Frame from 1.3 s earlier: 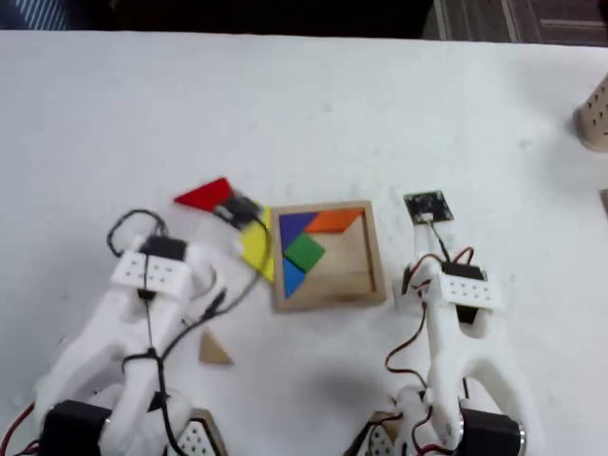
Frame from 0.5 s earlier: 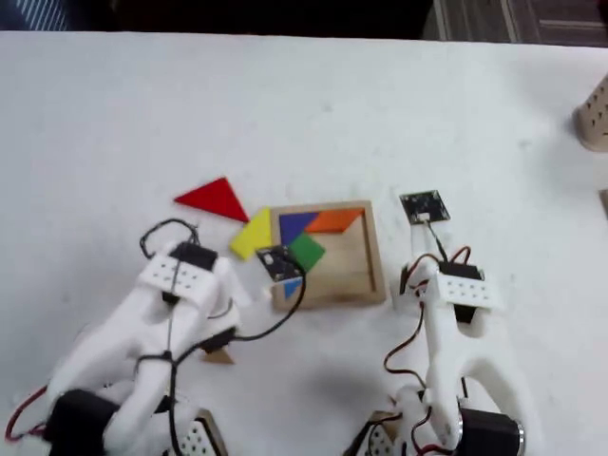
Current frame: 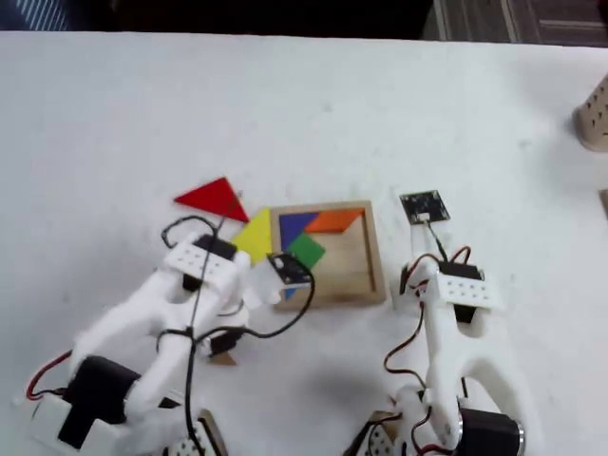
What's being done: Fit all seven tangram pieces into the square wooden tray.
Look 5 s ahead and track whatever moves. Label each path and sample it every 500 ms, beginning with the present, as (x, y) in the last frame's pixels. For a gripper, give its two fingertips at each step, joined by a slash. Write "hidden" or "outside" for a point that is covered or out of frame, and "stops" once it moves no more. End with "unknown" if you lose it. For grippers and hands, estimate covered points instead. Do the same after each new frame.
left gripper: (218, 351)/(219, 321) (217, 360)/(219, 327) (217, 368)/(219, 333) (219, 371)/(219, 336) (229, 348)/(219, 323) (236, 325)/(215, 308) (236, 302)/(208, 289) (237, 278)/(200, 270) (234, 263)/(194, 258) (222, 258)/(187, 258) (223, 255)/(185, 258)

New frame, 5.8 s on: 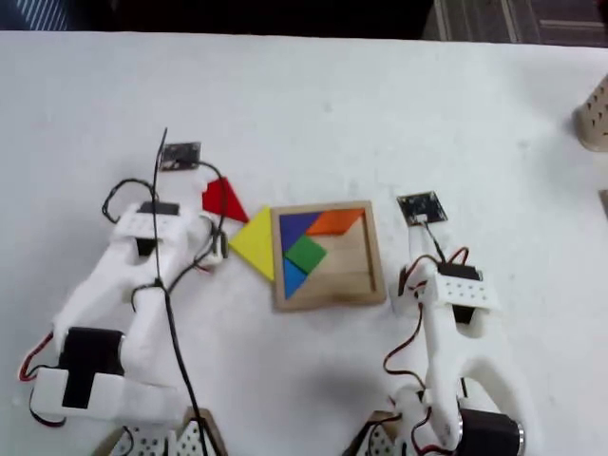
left gripper: (221, 256)/(187, 258) (222, 264)/(194, 258) (225, 262)/(192, 258) (227, 259)/(189, 257) (230, 256)/(187, 256) (227, 263)/(197, 256) (217, 258)/(192, 253) (243, 259)/(218, 250) (294, 265)/(270, 250) (346, 272)/(323, 249) (342, 266)/(320, 250)

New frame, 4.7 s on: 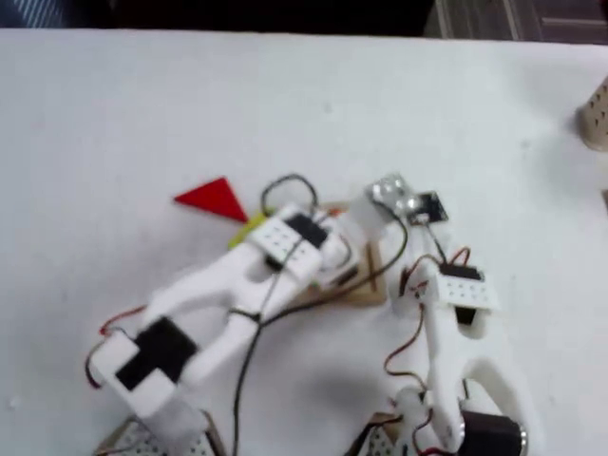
small wooden triangle: hidden hidden hidden (338, 263) (344, 262) (349, 261) (351, 261) (343, 263) (336, 265) stops
left gripper: (344, 279)/(327, 256) (340, 256)/(315, 245) (321, 239)/(293, 243) (355, 253)/(321, 251) (321, 236)/(288, 233) (287, 219)/(256, 216) (210, 226)/(181, 226) stops
right gripper: (398, 300)/(419, 298) (398, 300)/(419, 298) (398, 300)/(419, 298) (398, 300)/(419, 298) (400, 300)/(421, 298) (401, 300)/(422, 298) (390, 277)/(413, 276) (364, 275)/(384, 272) (341, 272)/(361, 267) (337, 267)/(358, 262) (334, 274)/(355, 268)

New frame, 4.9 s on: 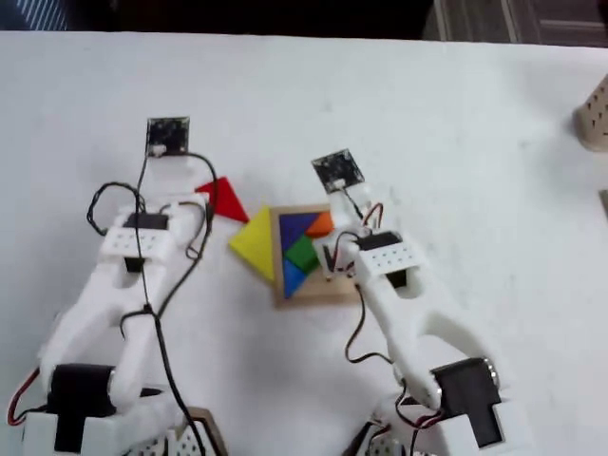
small wooden triangle: (334, 264) (348, 268) (358, 272) hidden hidden hidden hidden (346, 237) (346, 237) (335, 239) (330, 240)
right gripper: (331, 272)/(351, 265) (349, 284)/(368, 279) (359, 300)/(378, 294) (349, 310)/(368, 303) (345, 306)/(364, 299) (341, 284)/(360, 277) (334, 263)/(353, 257) (350, 253)/(369, 248) (353, 244)/(372, 240) (343, 246)/(362, 241) (330, 250)/(349, 244)

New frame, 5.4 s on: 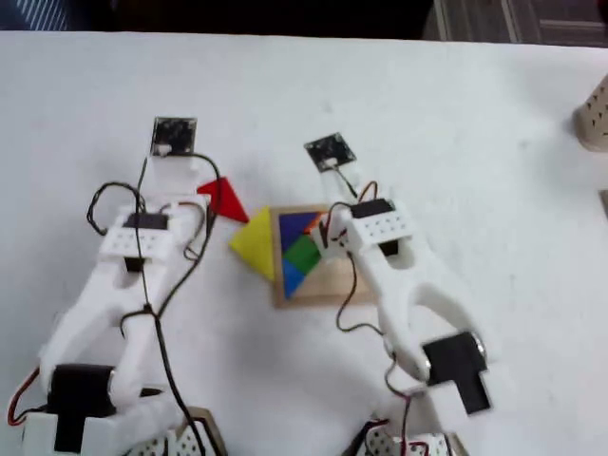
large red triangle: (216, 199) (216, 199) (216, 199) (216, 199) (216, 199) (216, 199) (200, 204) stops
left gripper: (209, 228)/(181, 228) (209, 228)/(181, 228) (221, 207)/(183, 222) (230, 189)/(185, 215) (234, 184)/(190, 214) (244, 185)/(195, 228) (222, 193)/(182, 221) (234, 192)/(176, 212) (232, 192)/(174, 213) (233, 203)/(176, 217) (229, 208)/(172, 223)
right gripper: (325, 252)/(344, 245) (338, 269)/(357, 263) stops

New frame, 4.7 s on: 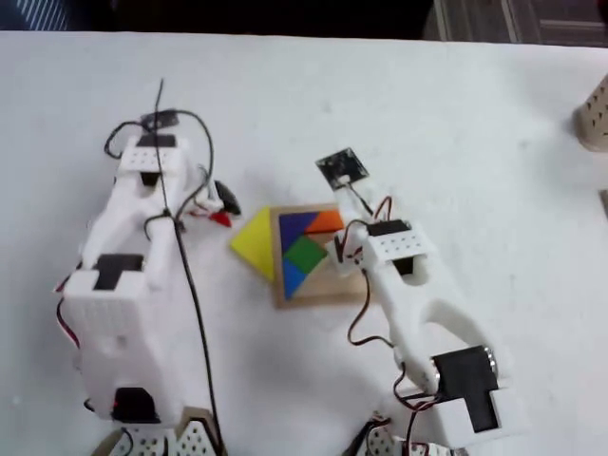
large red triangle: (201, 200) (201, 200) (198, 202) (195, 204) (192, 206) (192, 206) (192, 206) (191, 207) (186, 207) (183, 205) (180, 204)
left gripper: (237, 213)/(179, 220) (224, 204)/(168, 225) (220, 204)/(169, 223) (219, 207)/(171, 220) (217, 205)/(173, 217) (210, 188)/(172, 218) (206, 182)/(173, 218) (211, 187)/(173, 219) (201, 185)/(171, 223) (207, 165)/(166, 219) (200, 180)/(164, 216)

